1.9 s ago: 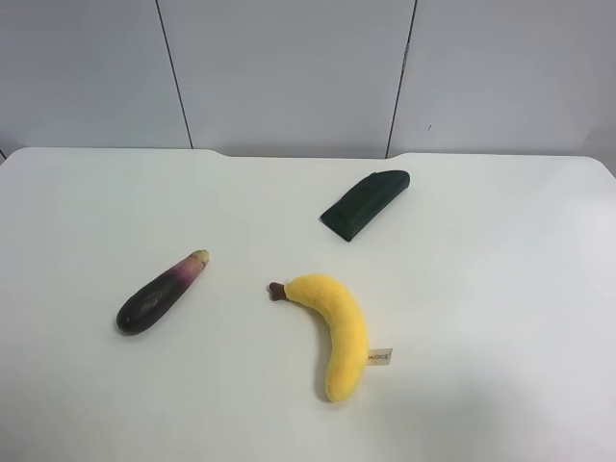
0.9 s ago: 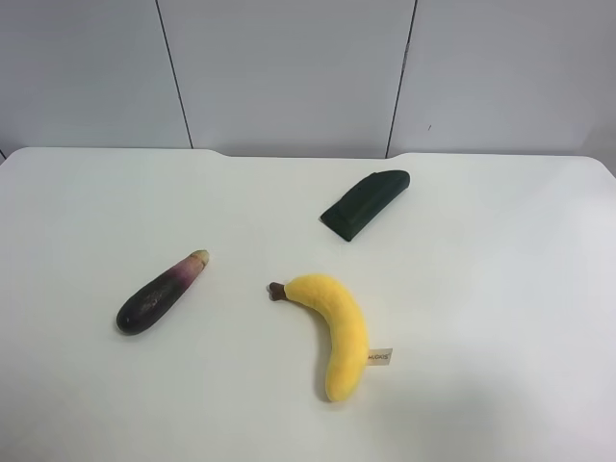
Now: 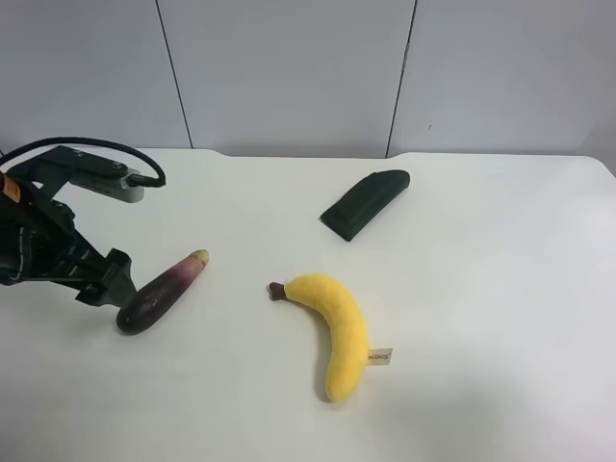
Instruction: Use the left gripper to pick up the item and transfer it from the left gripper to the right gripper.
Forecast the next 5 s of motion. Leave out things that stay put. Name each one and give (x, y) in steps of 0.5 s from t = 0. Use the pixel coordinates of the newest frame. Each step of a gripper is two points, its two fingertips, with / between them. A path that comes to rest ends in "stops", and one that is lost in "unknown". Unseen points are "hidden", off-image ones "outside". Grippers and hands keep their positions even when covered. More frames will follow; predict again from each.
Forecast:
purple eggplant: (160, 295) (160, 295) (160, 295) (160, 295) (160, 295) (159, 290) (148, 260) (129, 231) (154, 241) (199, 257) (217, 265)
left gripper: (130, 301)/(121, 271) (148, 304)/(139, 276) (154, 321)/(140, 290) (159, 327)/(137, 296) (160, 337)/(132, 303) (151, 332)/(133, 301) (132, 308)/(121, 270) (102, 284)/(93, 234) (118, 292)/(107, 238) (159, 307)/(150, 250) (172, 312)/(167, 255)

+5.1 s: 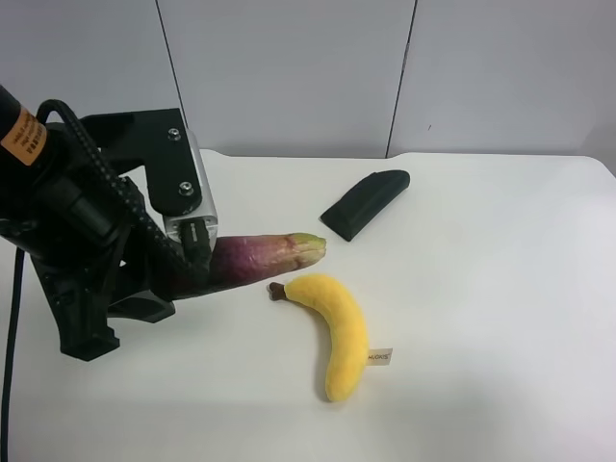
purple eggplant: (218, 267) (220, 267) (223, 265) (224, 264) (233, 255) (244, 246) (262, 239) (275, 229) stops
left gripper: (171, 312)/(167, 256) (173, 309)/(169, 255) (176, 307)/(171, 253) (176, 307)/(172, 253) (185, 299)/(180, 246) (194, 291)/(189, 239) (212, 290)/(205, 234) (239, 287)/(223, 223) (247, 287)/(227, 219) (259, 306)/(229, 204) (204, 313)/(180, 198)
right gripper: outside outside (610, 299)/(614, 310) (450, 250)/(469, 260) (385, 195)/(407, 215) (336, 220)/(358, 249) (309, 182)/(330, 232) (314, 190)/(333, 221) (315, 197)/(333, 217) stops

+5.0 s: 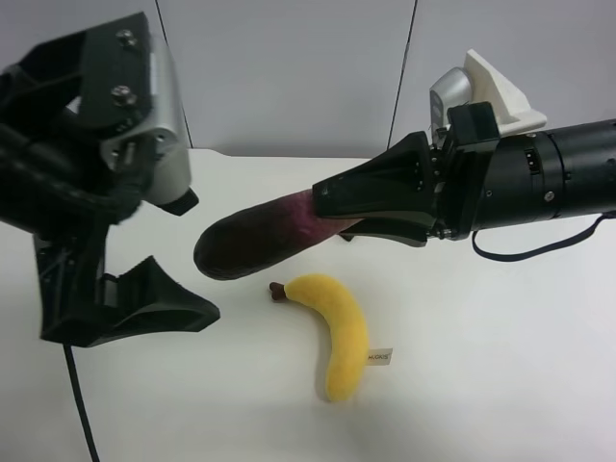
purple eggplant: (279, 230) (279, 231) (279, 231) (285, 237) (293, 244) (301, 251) (348, 245) (438, 198) (461, 201) (445, 214) (437, 223)
left gripper: (216, 316)/(194, 199) (73, 284)/(24, 180) outside outside outside outside outside outside outside outside outside
right gripper: (316, 200)/(333, 218) (316, 201)/(333, 219) (316, 201)/(333, 219) (318, 209)/(335, 225) (322, 217)/(338, 231) (325, 226)/(341, 237) (361, 223)/(377, 226) (436, 181)/(454, 177) (453, 192)/(471, 185) (435, 208)/(453, 200) (427, 219)/(446, 210)

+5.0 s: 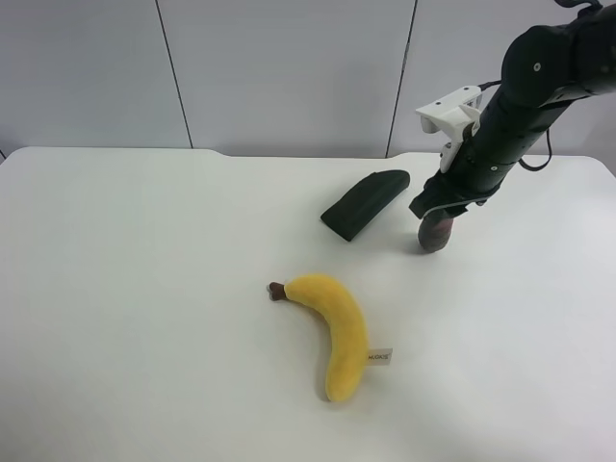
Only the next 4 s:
purple eggplant: (437, 223) (437, 295) (439, 309) (477, 324) (493, 331) (478, 327) (465, 323) (463, 323) (460, 322)
right gripper: (427, 219)/(447, 210) (418, 244)/(446, 230) (423, 233)/(455, 218) (507, 206)/(535, 194) (557, 191)/(582, 180) outside outside outside outside

